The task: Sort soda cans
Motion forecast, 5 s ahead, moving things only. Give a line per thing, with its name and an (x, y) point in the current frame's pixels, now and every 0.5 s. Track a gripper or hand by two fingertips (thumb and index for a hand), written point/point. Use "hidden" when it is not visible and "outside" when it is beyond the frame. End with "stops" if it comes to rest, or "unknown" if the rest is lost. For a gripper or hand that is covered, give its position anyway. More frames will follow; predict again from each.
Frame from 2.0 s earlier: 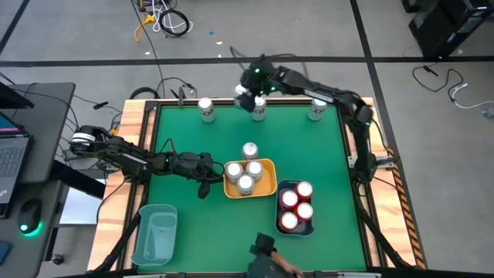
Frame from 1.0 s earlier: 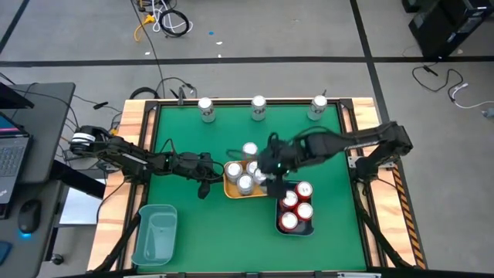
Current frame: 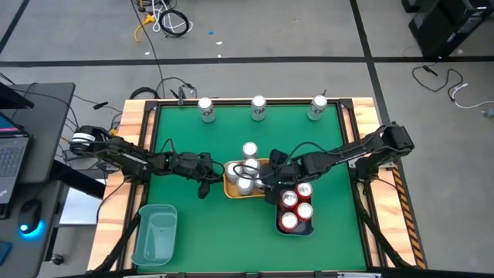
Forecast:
silver soda can: (263, 183) (264, 183) (265, 183) (265, 183) (265, 183) (268, 187) (270, 189) (272, 189) (277, 190) stops
silver soda can: (234, 172) (234, 172) (234, 172) (234, 172) (234, 172) (236, 190) (243, 207) (252, 216) (260, 220) stops
silver soda can: (252, 168) (253, 170) (253, 171) (253, 171) (253, 171) (253, 180) (253, 190) (257, 195) (261, 198) stops
silver soda can: (245, 185) (245, 185) (245, 185) (245, 185) (245, 185) (252, 196) (261, 206) (268, 209) (276, 210) stops
orange plastic tray: (250, 178) (250, 178) (250, 178) (250, 178) (250, 178) (252, 189) (256, 199) (262, 204) (268, 206) stops
dark blue plastic tray: (295, 208) (295, 208) (295, 208) (295, 208) (295, 208) (295, 208) (296, 208) (297, 207) (304, 206) stops
red soda can: (303, 192) (303, 192) (303, 192) (303, 192) (303, 192) (307, 192) (308, 192) (309, 192) (313, 190) stops
red soda can: (289, 200) (289, 200) (289, 200) (289, 200) (289, 200) (291, 200) (293, 199) (294, 198) (298, 197) stops
red soda can: (304, 212) (304, 212) (304, 212) (304, 212) (304, 212) (305, 212) (306, 212) (307, 212) (313, 210) stops
red soda can: (288, 222) (288, 222) (288, 222) (288, 222) (288, 222) (288, 221) (289, 220) (290, 219) (297, 219) stops
robot's left gripper: (226, 180)/(226, 180) (226, 180)/(226, 180) (223, 183)/(223, 183) (219, 157)/(219, 157) (232, 160)/(232, 160) (230, 188)/(230, 188) (237, 201)/(237, 201) (245, 209)/(245, 209) (253, 212)/(253, 212) (232, 198)/(232, 198) (185, 210)/(185, 210)
robot's right gripper: (260, 187)/(263, 170) (263, 182)/(265, 162) (277, 158)/(277, 150) (279, 153)/(279, 152) (281, 151)/(281, 151) (282, 159)/(282, 159) (286, 174)/(286, 174) (303, 182)/(303, 182) (311, 195)/(311, 195) (304, 184)/(304, 184) (292, 177)/(292, 177)

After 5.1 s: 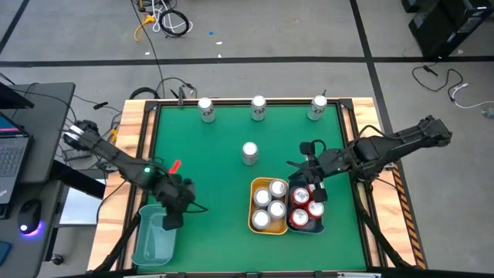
translucent teal tray: (155, 235) (155, 235) (155, 235) (163, 230) (195, 211) (211, 190) (220, 179) stops
robot's left gripper: (183, 211)/(183, 211) (173, 209)/(173, 210) (166, 201)/(168, 209) (175, 205)/(176, 207) (189, 180)/(189, 181) (197, 164)/(197, 164) (197, 165)/(202, 167) (205, 137)/(212, 144) (197, 100)/(204, 106) (200, 98)/(207, 104) (202, 94)/(208, 101)
robot's right gripper: (289, 179)/(289, 179) (285, 177)/(285, 177) (284, 175)/(284, 175) (284, 174)/(284, 174) (284, 172)/(284, 172) (281, 150)/(281, 150) (262, 143)/(262, 141) (248, 149)/(250, 134) (248, 147)/(251, 128) stops

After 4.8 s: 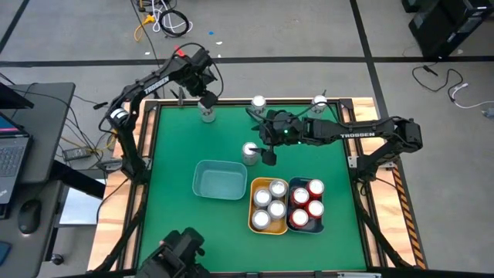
silver soda can: (206, 110) (206, 110) (206, 110) (207, 110) (207, 109) (208, 109) (213, 111) (222, 126) (210, 149) (205, 163) (208, 164)
robot's left gripper: (202, 96)/(208, 102) (201, 92)/(204, 95) (201, 95)/(205, 100) (198, 95)/(208, 105) (202, 99)/(211, 109) (202, 101)/(210, 110) (205, 96)/(212, 105) (219, 114)/(227, 123) (196, 138)/(206, 146) (196, 153)/(205, 162) (205, 154)/(211, 165)

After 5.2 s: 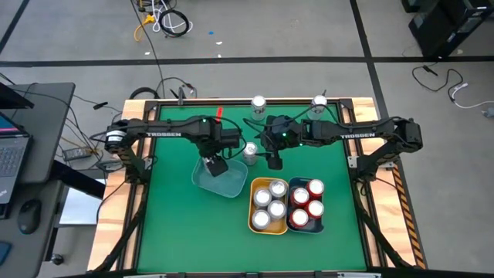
silver soda can: (249, 154) (249, 154) (249, 154) (249, 154) (249, 154) (249, 154) (246, 155) (239, 158) (233, 160) (230, 150) (226, 151)
translucent teal tray: (220, 175) (218, 173) (218, 173) (218, 173) (218, 173) (218, 173) (219, 172) (221, 170) (222, 169) (226, 160) (227, 158)
robot's left gripper: (208, 152)/(214, 163) (207, 152)/(212, 163) (204, 149)/(211, 165) (207, 142)/(213, 158) (217, 122)/(222, 136) (219, 115)/(221, 126) (214, 112)/(217, 122) (209, 104)/(211, 114) stops
robot's right gripper: (256, 154)/(256, 139) (257, 154)/(256, 139) (256, 154)/(256, 139) (254, 153)/(254, 138) (248, 158)/(248, 143) (245, 157)/(247, 141) (246, 156)/(248, 143) (233, 159)/(233, 144) (227, 168)/(227, 154) (228, 153)/(228, 139) (221, 154)/(222, 141)

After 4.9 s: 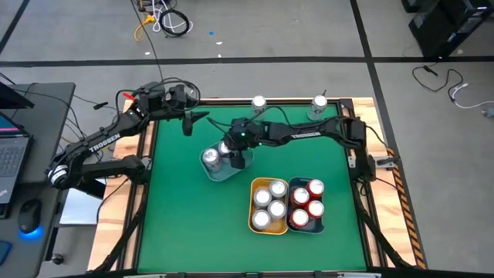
silver soda can: (259, 108) (259, 108) (259, 108) (259, 108) (258, 110) (253, 117) (240, 146) (228, 162) (225, 164) stops
hand on the right: outside outside (287, 276)/(284, 269) (303, 268)/(295, 249) (300, 271)/(292, 255) (299, 273)/(290, 259) outside outside outside outside outside
robot's right gripper: (222, 154)/(223, 141) (218, 147)/(221, 128) (248, 121)/(251, 105) (254, 107)/(261, 93) (254, 110)/(260, 99) (251, 111)/(255, 100) (241, 150)/(241, 135) (228, 166)/(228, 151) (225, 169)/(225, 156) (224, 172)/(225, 155) (226, 164)/(224, 146)

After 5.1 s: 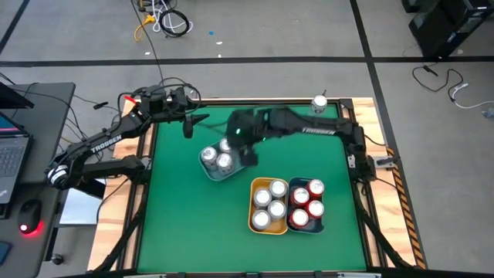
silver soda can: (317, 107) (317, 107) (317, 108) (317, 108) (308, 112) (268, 130) (247, 145) (243, 152) (241, 154) stops
robot's right gripper: (234, 152)/(233, 136) (283, 106)/(286, 97) (313, 104)/(319, 96) (314, 107)/(322, 94) (315, 115)/(321, 105) (279, 124)/(283, 111) (256, 153)/(256, 138) (251, 157)/(249, 143) (247, 159)/(245, 142) (245, 155)/(244, 141) (243, 152)/(241, 141)

